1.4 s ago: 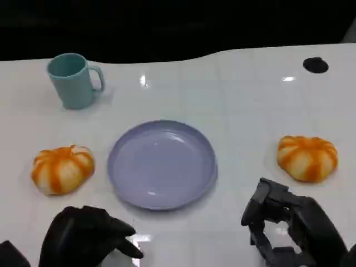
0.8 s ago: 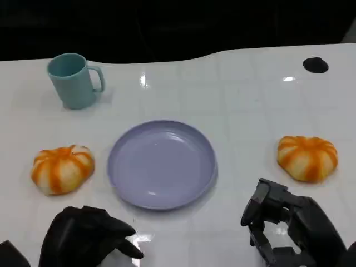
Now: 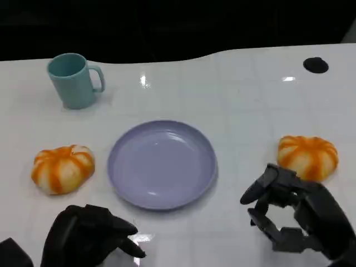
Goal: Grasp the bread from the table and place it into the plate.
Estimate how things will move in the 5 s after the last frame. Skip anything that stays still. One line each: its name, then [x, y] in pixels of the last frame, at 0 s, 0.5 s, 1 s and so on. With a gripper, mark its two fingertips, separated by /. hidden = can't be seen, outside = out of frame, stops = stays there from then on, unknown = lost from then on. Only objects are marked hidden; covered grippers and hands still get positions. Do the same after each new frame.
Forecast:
orange striped bread bun: [308, 159] [308, 159] [308, 159] [307, 158] [307, 158] [306, 158] [305, 157] [300, 150] [290, 136] [247, 141] [204, 146]
right gripper: [249, 210]/[242, 202] [270, 199]/[254, 168] [288, 193]/[264, 144] [296, 191]/[270, 140] [298, 188]/[275, 142] [301, 185]/[280, 143] [300, 180]/[283, 149] [291, 176]/[280, 152] [275, 165]/[272, 152] [234, 169]/[231, 156] [193, 173]/[191, 159]

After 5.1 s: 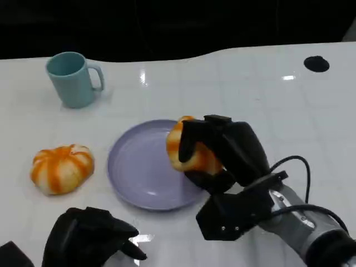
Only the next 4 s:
orange striped bread bun: [195, 147] [190, 155] [184, 164] [181, 169] stops
right gripper: [185, 174]/[182, 160] [185, 181]/[174, 152] [184, 189]/[165, 143] [195, 198]/[173, 152] [222, 208]/[206, 188] [243, 220]/[232, 217] [252, 230]/[243, 230] [255, 231]/[246, 231] [254, 229]/[245, 228]

